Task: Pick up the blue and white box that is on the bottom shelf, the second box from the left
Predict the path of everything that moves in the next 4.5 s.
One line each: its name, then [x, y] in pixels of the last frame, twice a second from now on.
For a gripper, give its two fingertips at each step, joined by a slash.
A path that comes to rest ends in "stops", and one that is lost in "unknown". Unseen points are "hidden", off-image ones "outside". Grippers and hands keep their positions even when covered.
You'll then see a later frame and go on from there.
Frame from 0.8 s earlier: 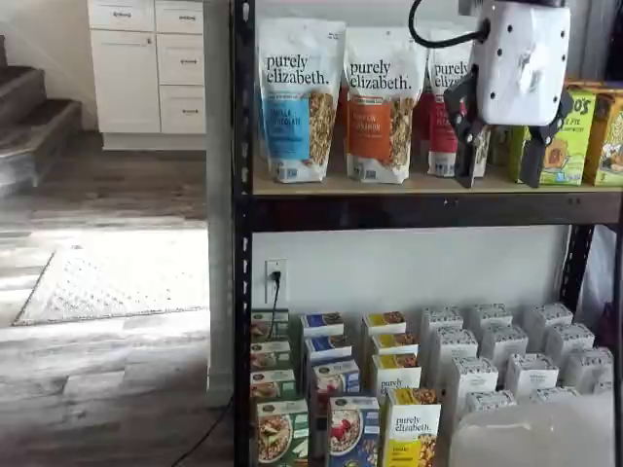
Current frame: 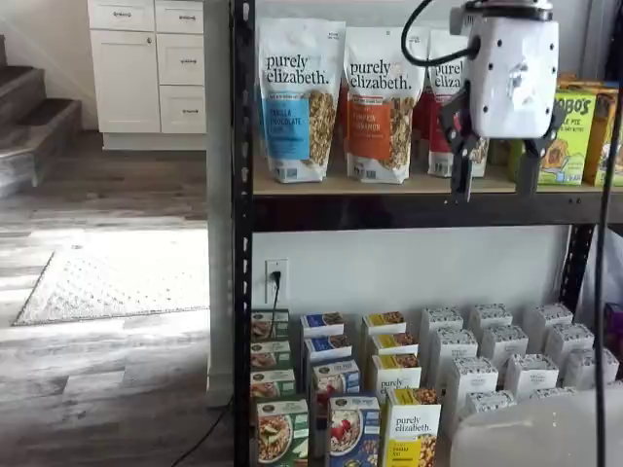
robot gripper: [462, 202]/[526, 200] [442, 246]/[505, 243] [425, 291]/[485, 288] [403, 342]/[460, 338] [383, 381]/[438, 377] [369, 403]/[422, 399] [362, 407]/[412, 402] [352, 414]/[397, 409] [341, 423]/[382, 419] [340, 424]/[381, 419]

